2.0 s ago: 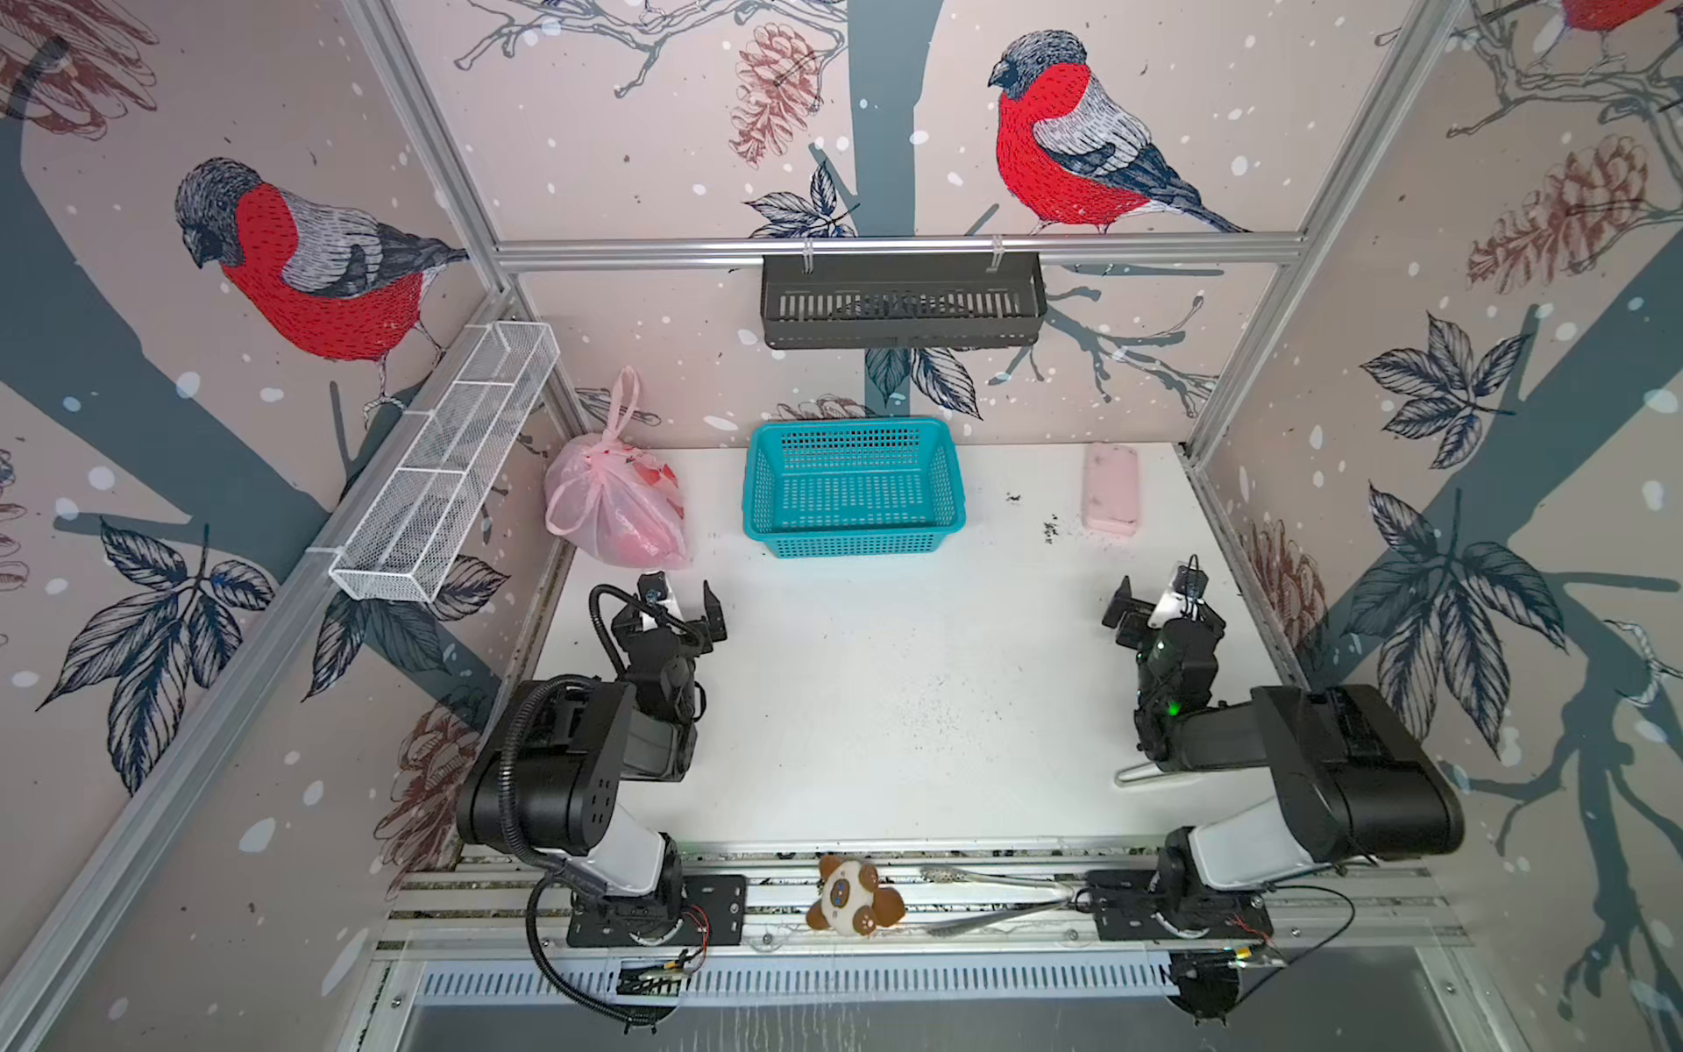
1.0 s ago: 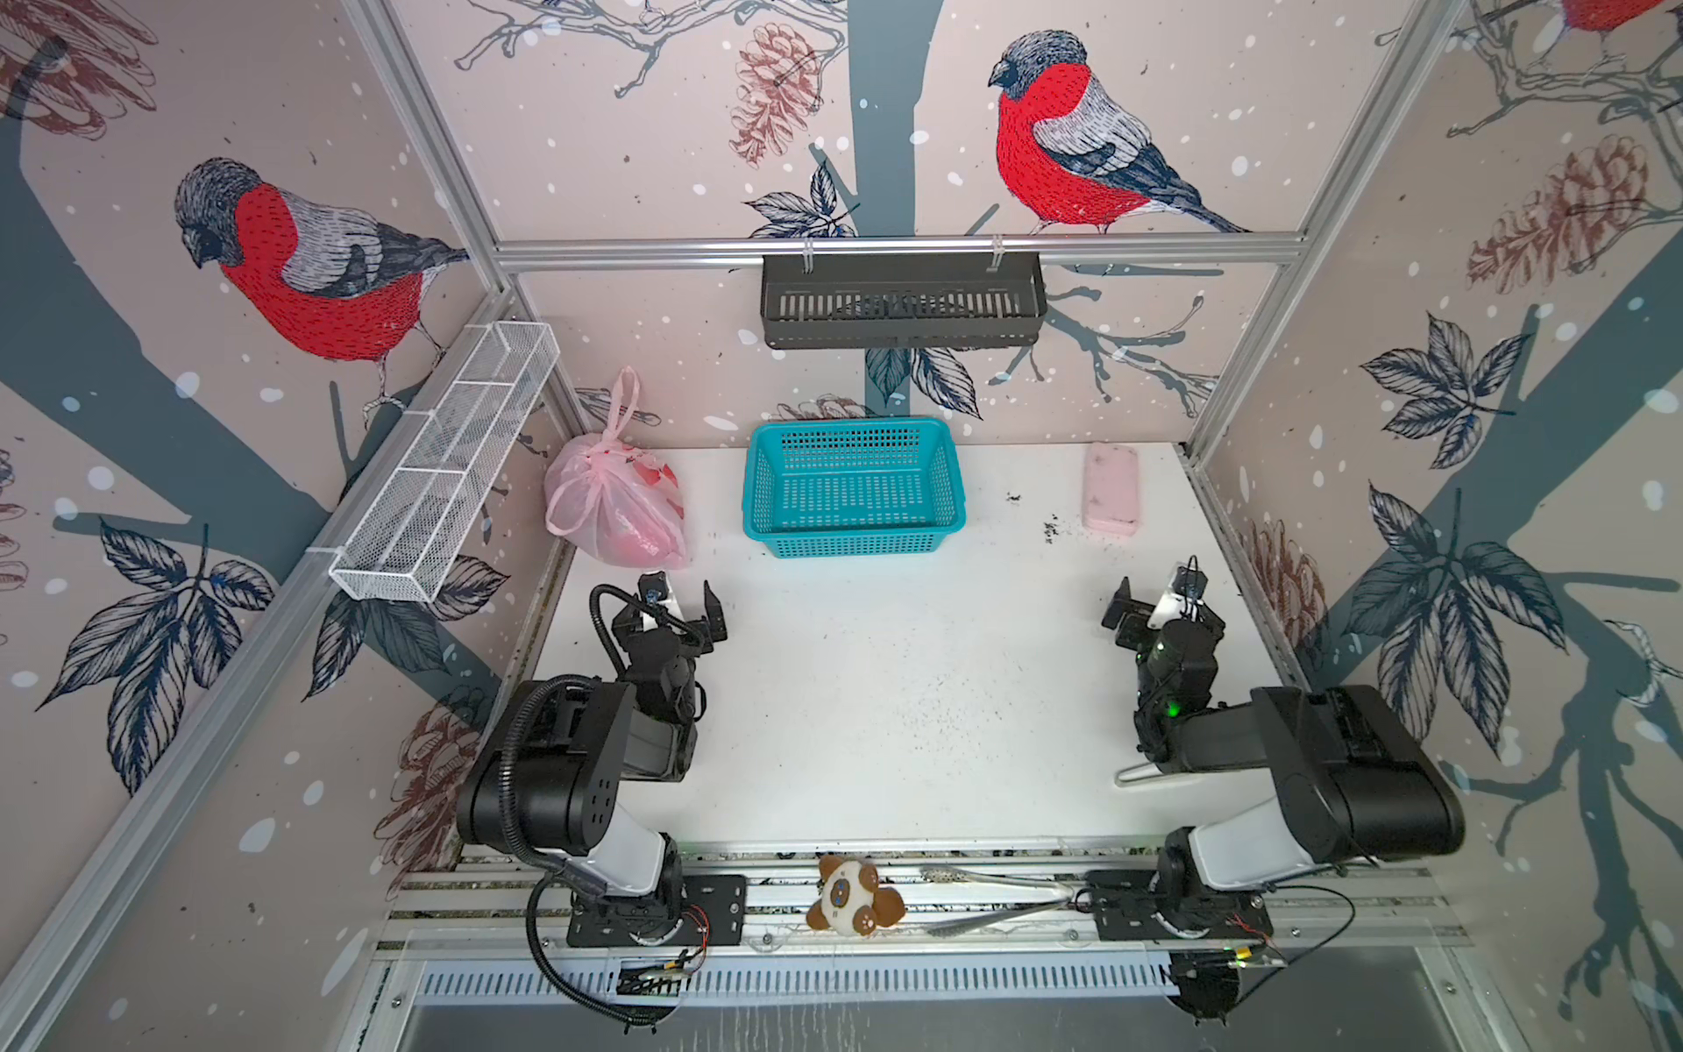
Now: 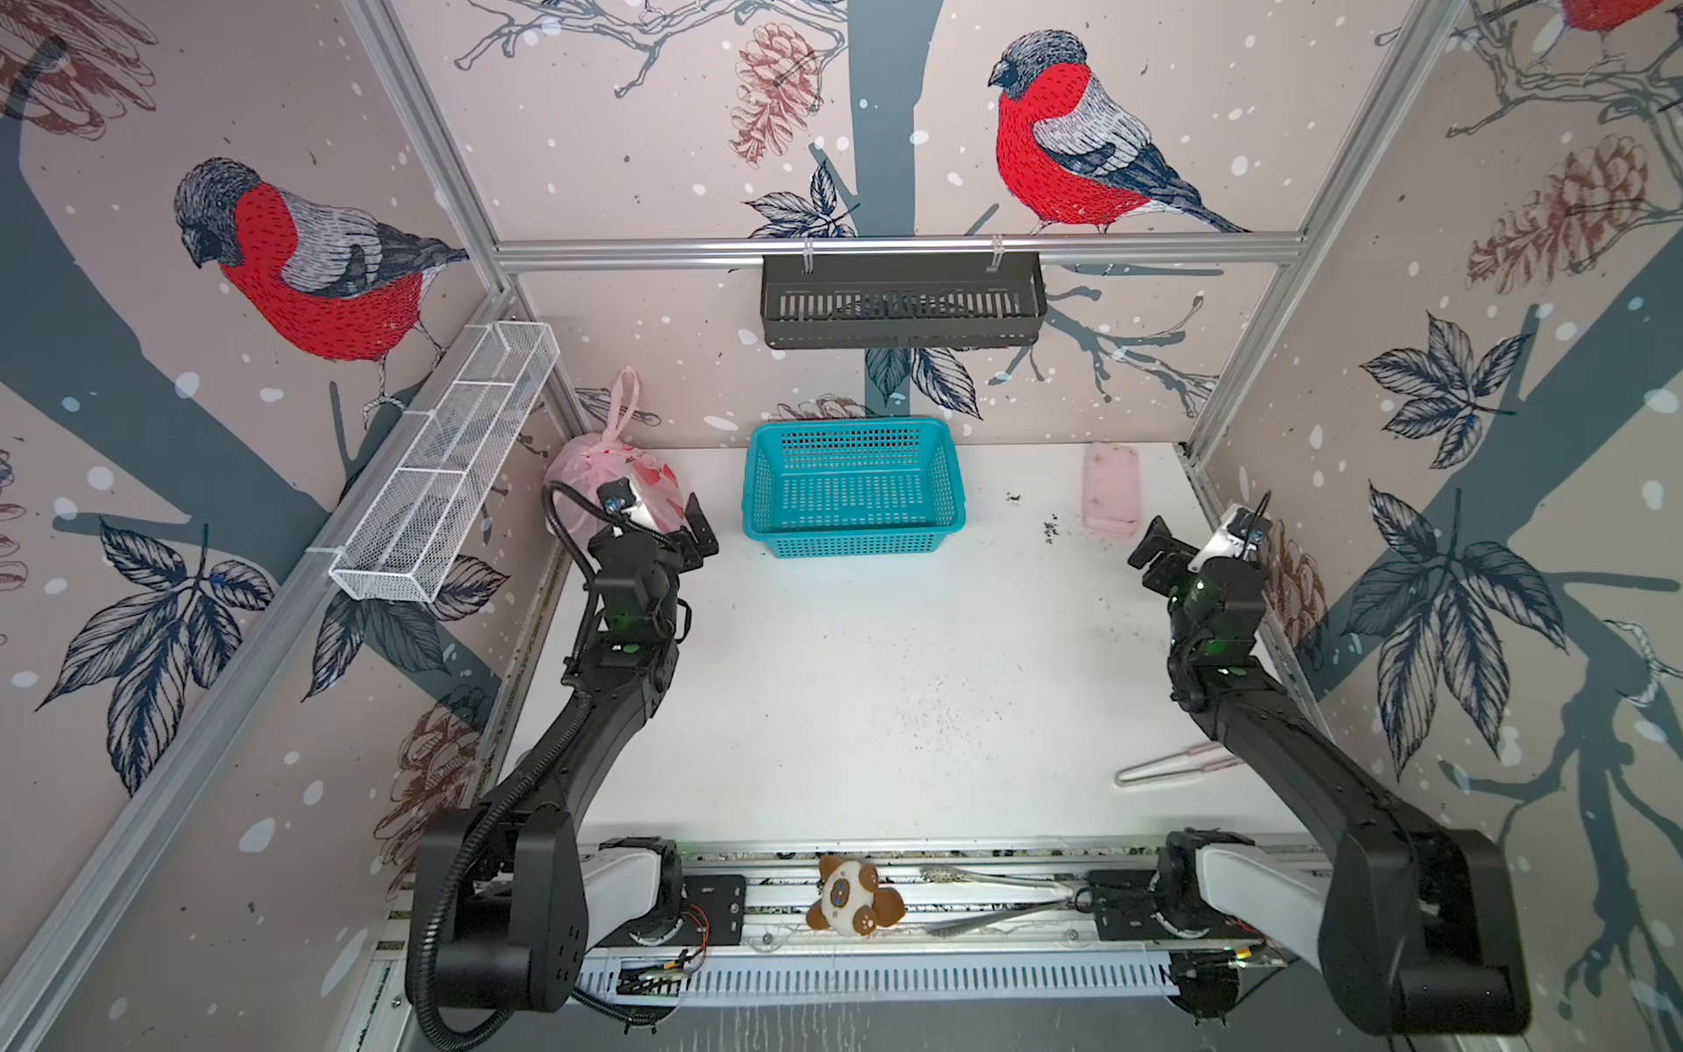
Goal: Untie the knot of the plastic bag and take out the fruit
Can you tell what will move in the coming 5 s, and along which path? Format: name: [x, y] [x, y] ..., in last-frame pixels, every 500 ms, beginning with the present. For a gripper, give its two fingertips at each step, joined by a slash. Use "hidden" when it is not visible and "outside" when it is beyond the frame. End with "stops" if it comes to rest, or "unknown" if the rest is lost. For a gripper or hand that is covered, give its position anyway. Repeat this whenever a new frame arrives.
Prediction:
teal plastic basket: [855, 487] [855, 487] [855, 487] [877, 512] [899, 539] [916, 579] [930, 613] [925, 615] [913, 617] [908, 635] [932, 664]
robot's left gripper: [624, 516]/[691, 497] [683, 487]/[740, 472] [744, 483]/[775, 475] [771, 499]/[783, 497] [793, 570]/[801, 568] [816, 654]/[824, 650] [809, 670]/[839, 656] [774, 653]/[815, 639] [723, 602]/[771, 589] [742, 559]/[788, 554] [786, 577]/[828, 577]
robot's right gripper: [1155, 522]/[1221, 551] [1067, 556]/[1130, 572] [1050, 571]/[1115, 584] [1039, 575]/[1103, 586] [1029, 591]/[1089, 602] [1029, 668]/[1085, 693] [1017, 683]/[1067, 719] [990, 654]/[1033, 689] [963, 650]/[990, 670] [989, 637]/[1002, 646] [1013, 628]/[1024, 629]

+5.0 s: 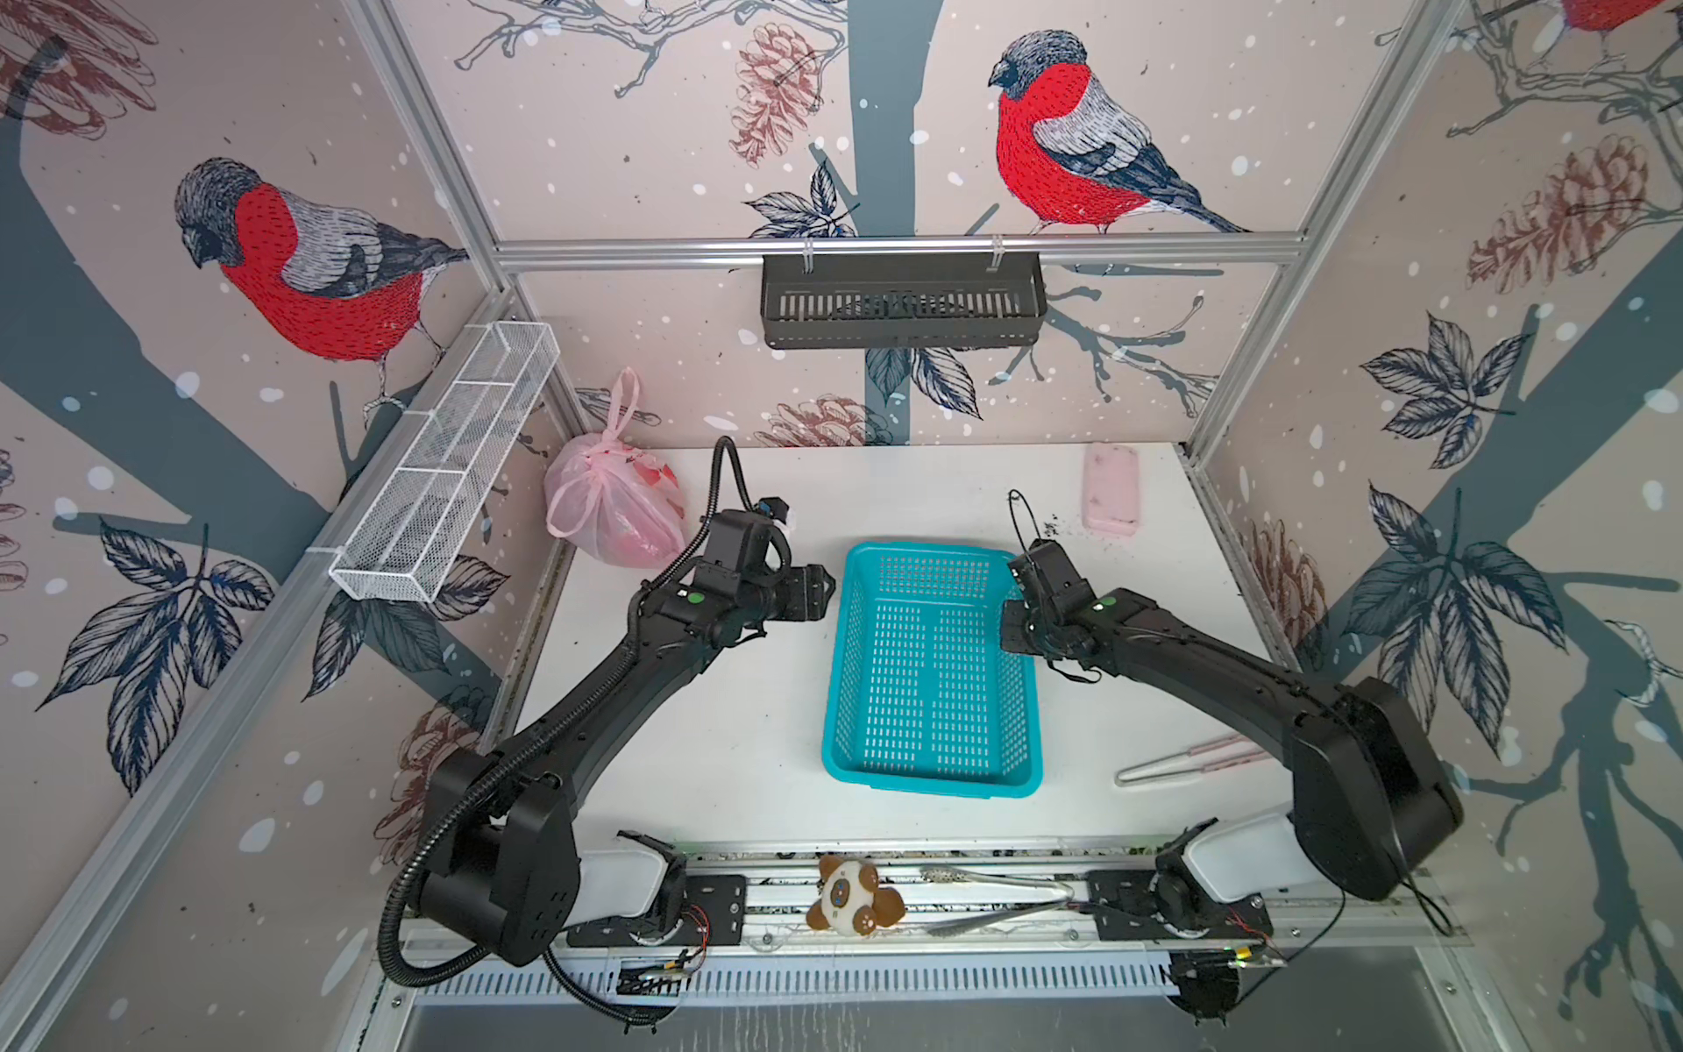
teal plastic basket: [934, 665] [960, 671] [986, 671] stops
pink plastic bag: [615, 497] [615, 497] [615, 497] [615, 497] [615, 497] [615, 497] [625, 505] [651, 525] [676, 544] [723, 589] [763, 621]
robot's left gripper: [790, 582]/[832, 583] [809, 629]/[851, 633] [802, 618]/[845, 621] [766, 592]/[813, 587] [627, 541]/[691, 515] [610, 507]/[663, 485] [602, 501]/[646, 482] [627, 500]/[640, 495] [690, 537]/[690, 537] [746, 612]/[746, 612] [799, 645]/[799, 645]
robot's right gripper: [1014, 628]/[1025, 629] [1021, 614]/[1031, 613] [1048, 624]/[1060, 624] [1042, 616]/[1080, 615] [1049, 577]/[1099, 578] [1052, 557]/[1103, 558] [1053, 549]/[1103, 549] [1048, 543]/[1096, 543] [1048, 547]/[1094, 547] [1045, 563]/[1090, 562] [1011, 586]/[1055, 581]

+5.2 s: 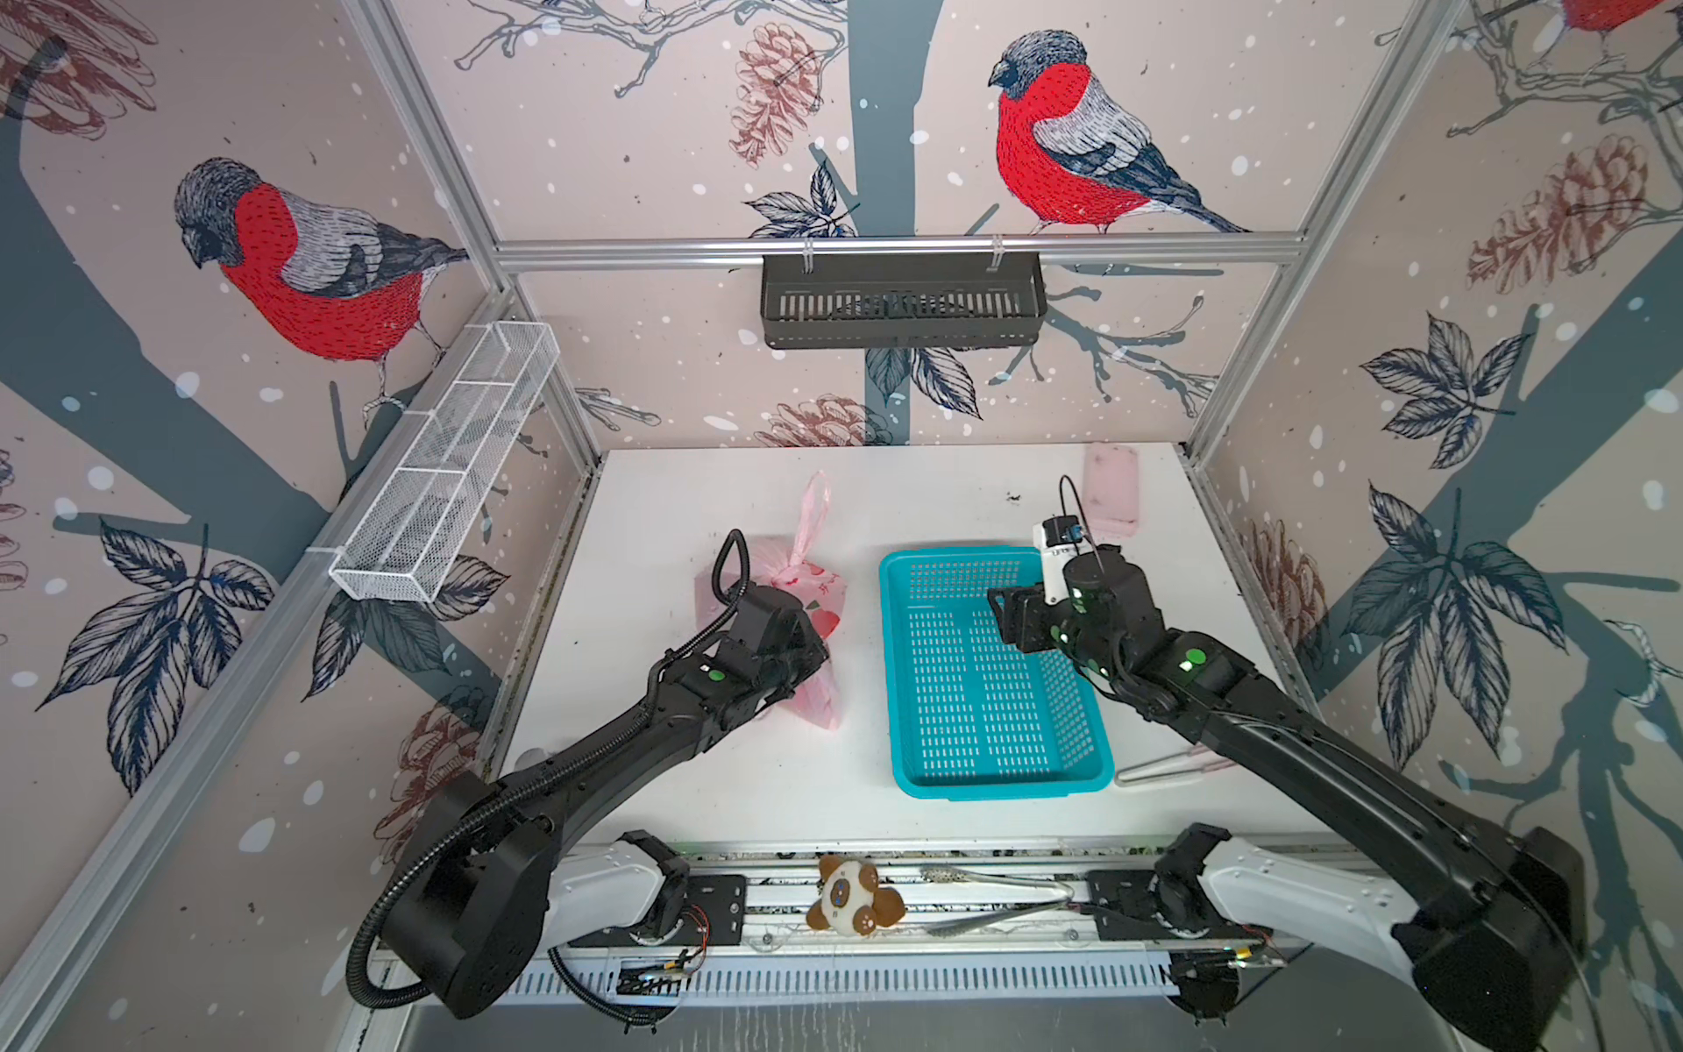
robot's left gripper: [816, 643]/[816, 643] [810, 615]/[829, 604] [709, 572]/[742, 560] [734, 542]/[761, 530] [759, 552]/[782, 542] [765, 549]/[765, 549] [705, 578]/[705, 577] [689, 588]/[689, 588] stops
robot's right gripper: [991, 594]/[1035, 589] [932, 605]/[978, 596] [869, 610]/[912, 599] [798, 605]/[837, 588] [800, 622]/[822, 611] [815, 617]/[822, 614] [853, 609]/[859, 606] [838, 603]/[868, 592] [787, 593]/[825, 573] [786, 601]/[806, 590] [825, 587]/[833, 583]

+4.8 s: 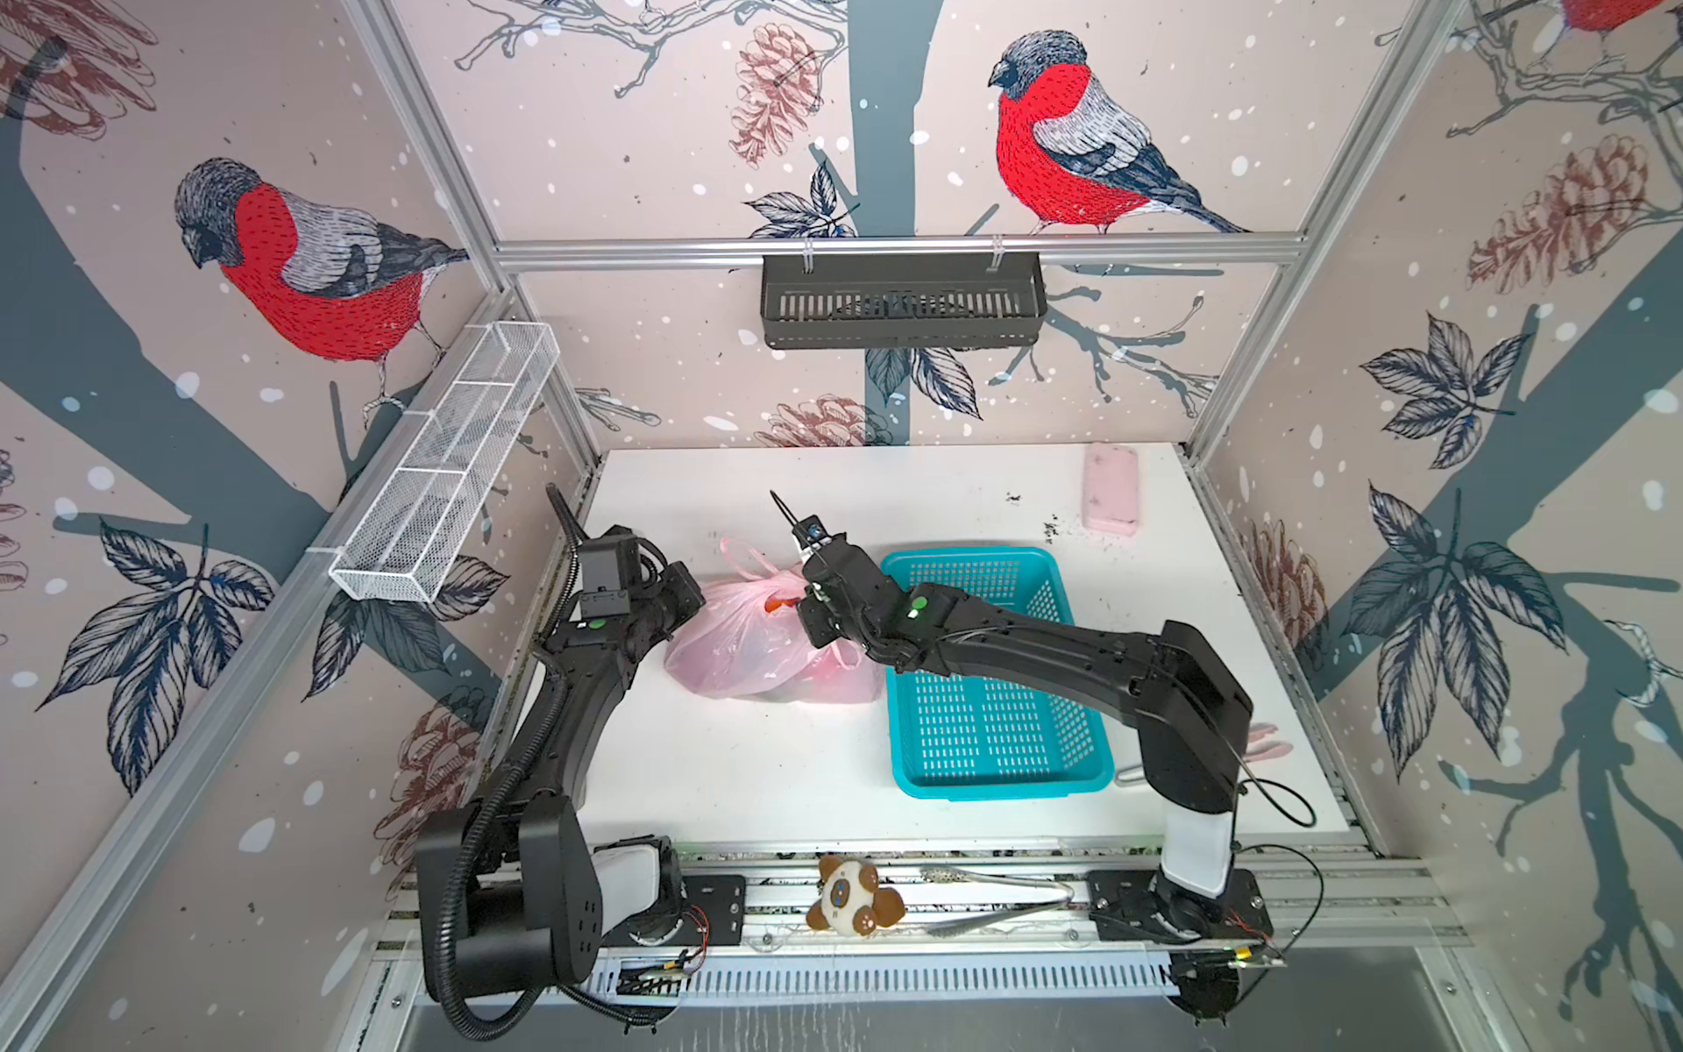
robot's left gripper: [695, 586]/[695, 586] [679, 588]/[680, 588] [717, 581]/[755, 562] [744, 592]/[780, 565] [754, 594]/[783, 570] [765, 583]/[765, 583] [728, 582]/[728, 582] [685, 601]/[685, 601] stops
robot's right gripper: [808, 592]/[815, 588] [847, 590]/[855, 586] [816, 598]/[823, 594] [799, 613]/[805, 609] [793, 620]/[798, 615] [786, 629]/[790, 624] [825, 599]/[831, 595] [843, 587]/[866, 576] [807, 615]/[851, 584] [773, 619]/[811, 583] [815, 598]/[822, 592]

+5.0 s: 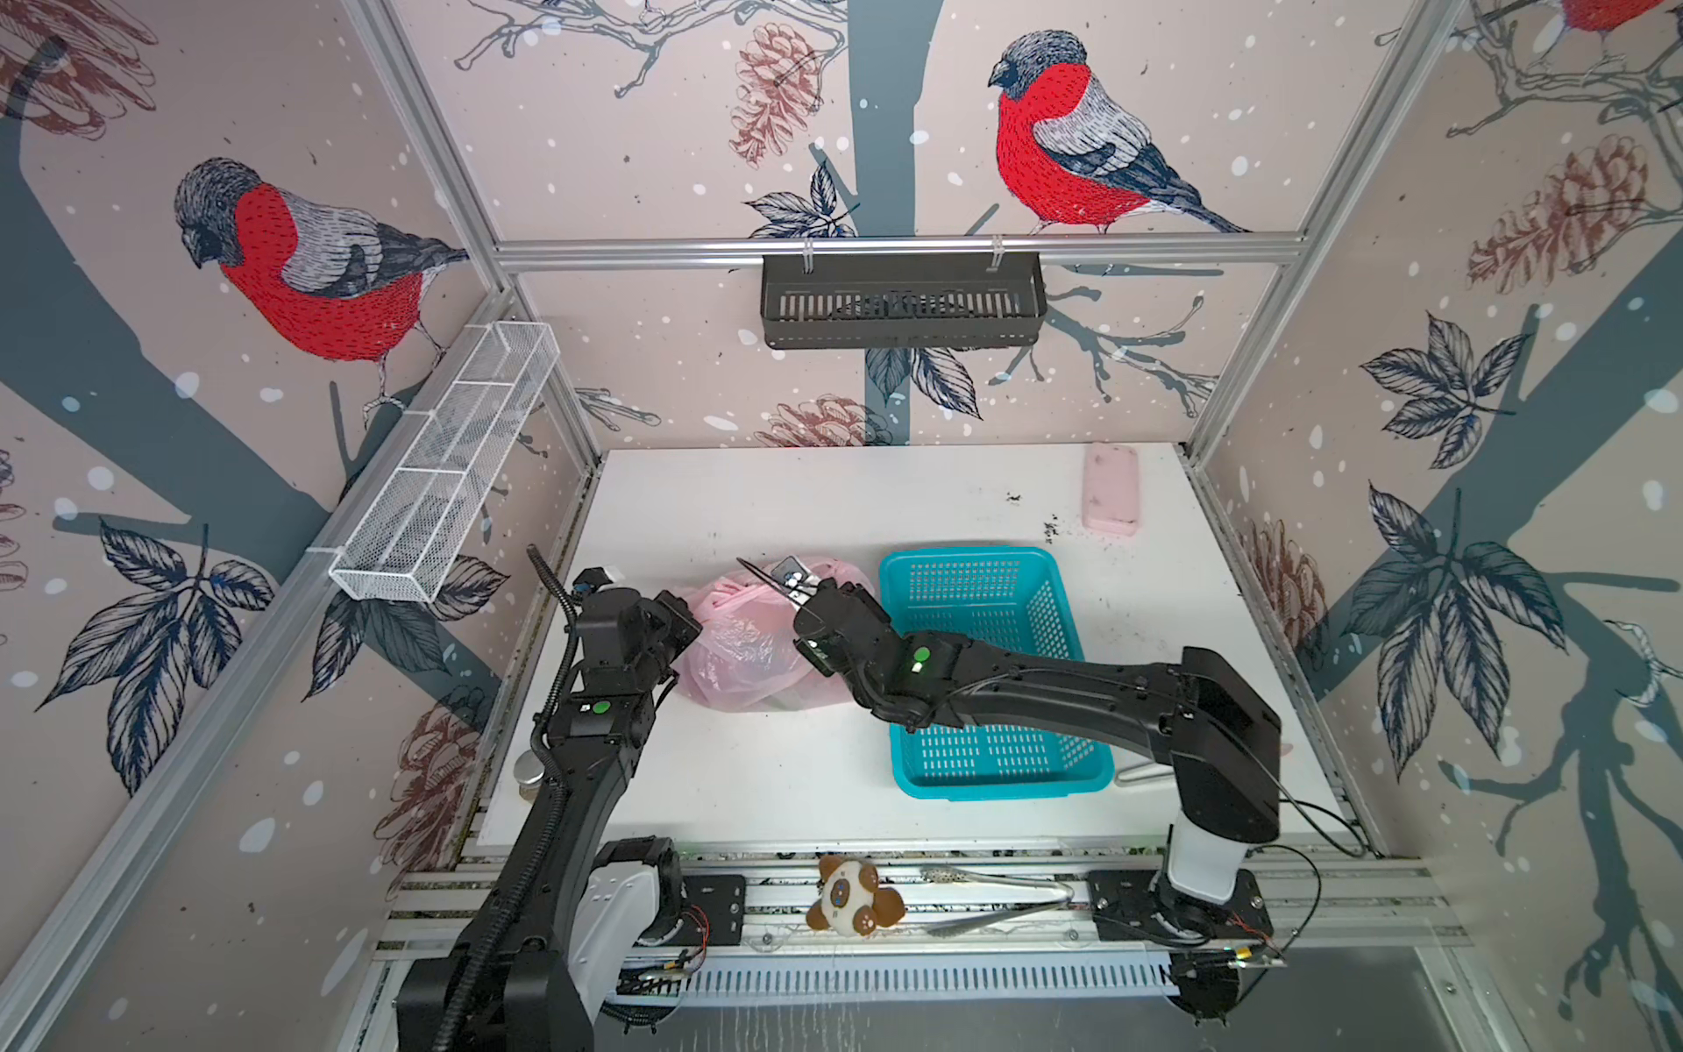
robot's left gripper: [681, 601]/[681, 601] [676, 607]/[681, 602] [661, 604]/[716, 575] [691, 614]/[762, 613] [705, 610]/[776, 616] [716, 573]/[784, 572] [695, 544]/[763, 538] [701, 533]/[767, 529] [696, 521]/[755, 519] [654, 540]/[706, 533] [666, 557]/[681, 554]
robot's right gripper: [816, 598]/[822, 592] [867, 591]/[876, 586] [857, 598]/[893, 580] [885, 590]/[928, 572] [913, 590]/[959, 575] [920, 588]/[965, 574] [915, 584]/[960, 569] [903, 586]/[947, 569] [895, 581]/[938, 564] [878, 574]/[920, 555] [859, 585]/[903, 561]

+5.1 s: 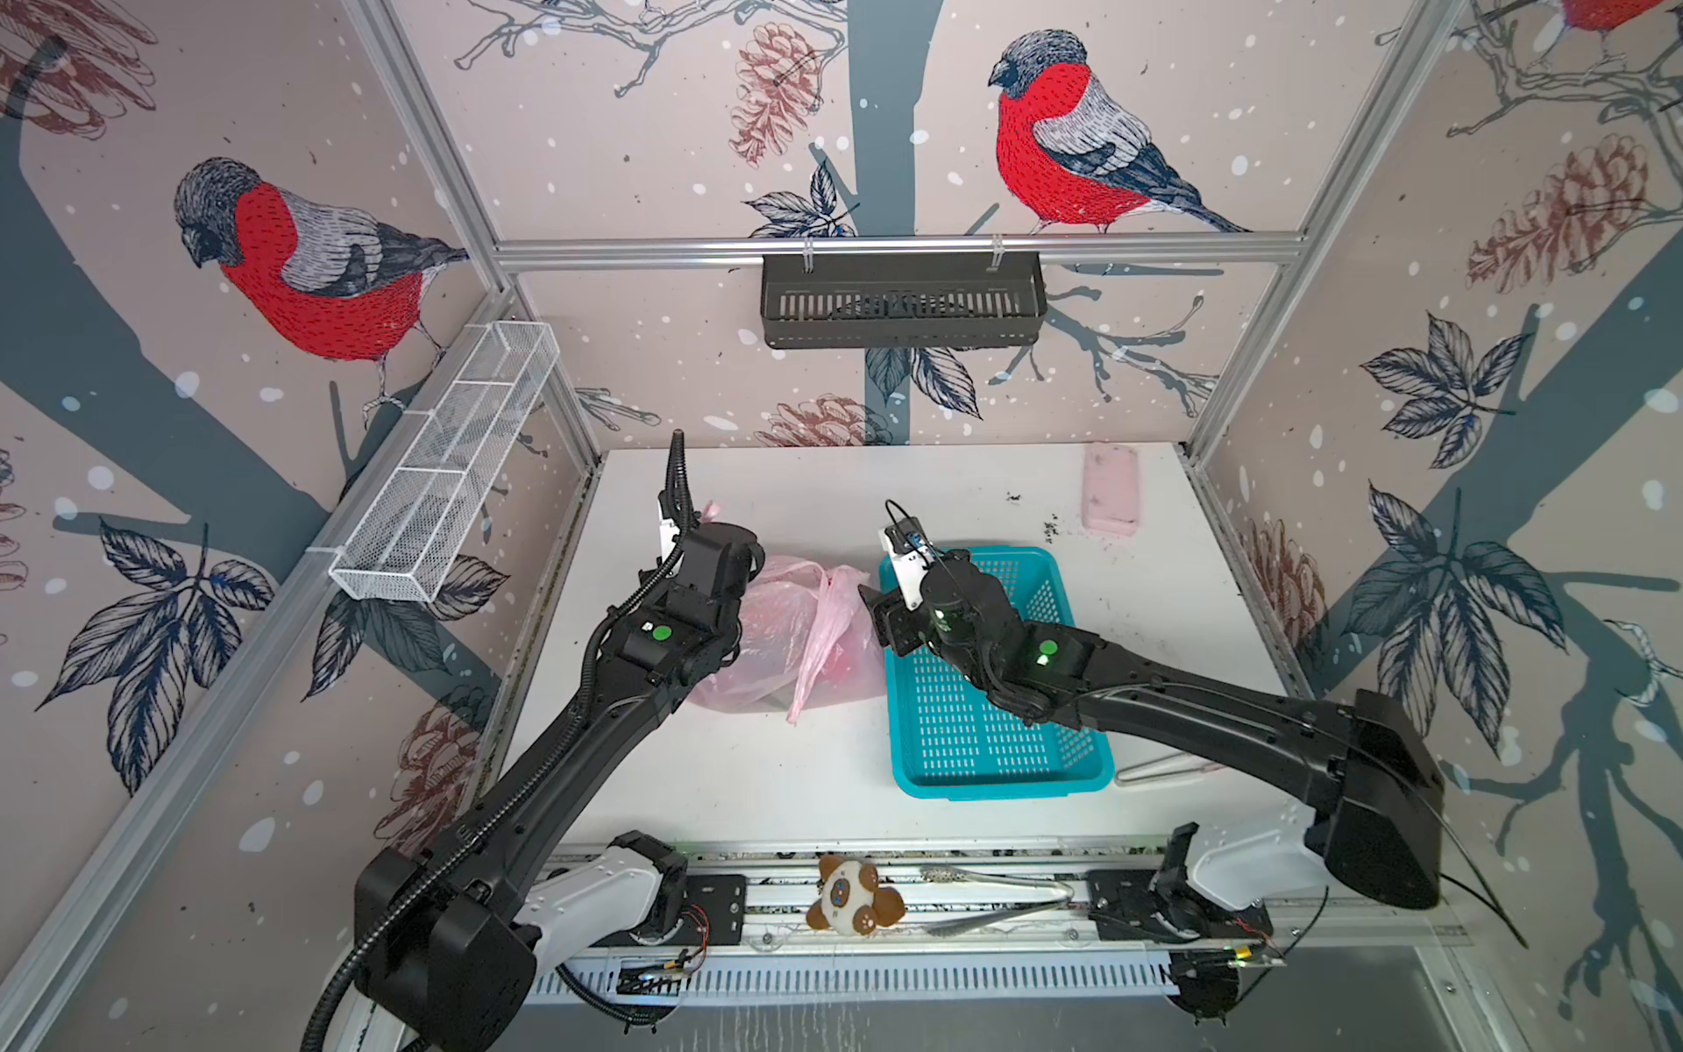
pink plastic bag: [781, 634] [780, 637] [779, 640] [777, 643] [776, 643] [773, 628] [766, 585] [763, 554] [763, 592] [763, 604] [763, 608]
pink and green dragon fruit: [818, 663] [818, 663] [818, 663] [818, 663] [816, 665] [807, 663] [792, 628] [774, 584] [759, 605] [754, 619] [752, 621]
robot's left gripper: [669, 556]/[679, 554] [683, 549]/[685, 549] [692, 548]/[692, 548] [693, 558]/[693, 558] [686, 566]/[686, 566] [670, 549]/[670, 549] [665, 493]/[665, 493] [673, 483]/[673, 483] [686, 570]/[686, 570] [688, 615]/[688, 615] [689, 613]/[689, 613]
robot's right gripper: [860, 590]/[905, 564] [867, 641]/[929, 600] [822, 599]/[895, 574] [803, 592]/[864, 569] [799, 596]/[848, 572] [814, 555]/[821, 551] [807, 487]/[811, 485] [809, 489]/[813, 488] [805, 576]/[811, 572] [808, 618]/[848, 594] [764, 652]/[785, 638]

